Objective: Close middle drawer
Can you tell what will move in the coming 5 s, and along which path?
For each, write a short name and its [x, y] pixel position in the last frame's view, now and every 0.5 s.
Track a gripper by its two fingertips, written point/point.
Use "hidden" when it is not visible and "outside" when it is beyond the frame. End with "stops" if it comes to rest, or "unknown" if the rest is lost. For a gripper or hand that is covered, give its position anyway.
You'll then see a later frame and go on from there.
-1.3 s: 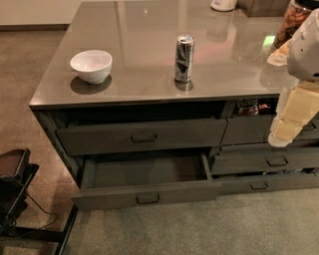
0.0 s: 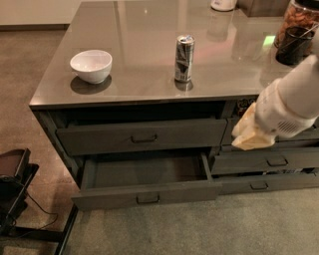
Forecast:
robot gripper: [234, 144]/[234, 133] [221, 167]/[221, 159] [209, 189]/[209, 184] [204, 196]/[204, 191] [199, 203]/[199, 198] [196, 208]/[196, 203] [195, 210]/[195, 205] [189, 209]/[189, 204] [187, 208]/[187, 204] [188, 207]/[188, 203] [186, 205]/[186, 201]

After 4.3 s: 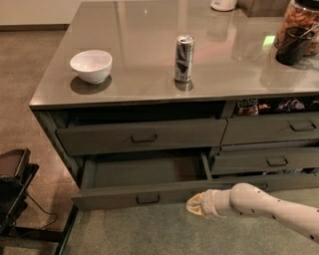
dark gray drawer with handle: [147, 180] [147, 180] [147, 180] [146, 178] [146, 174] [145, 170] [145, 166] stops
robot gripper: [188, 208]/[188, 204] [187, 206]/[187, 202] [185, 202]/[185, 197] [184, 196]/[184, 191] [184, 188]/[185, 184] [183, 181]/[184, 177] [181, 176]/[183, 172] [182, 176]/[183, 172] [186, 181]/[187, 177] [189, 185]/[190, 180] [189, 185]/[190, 180]

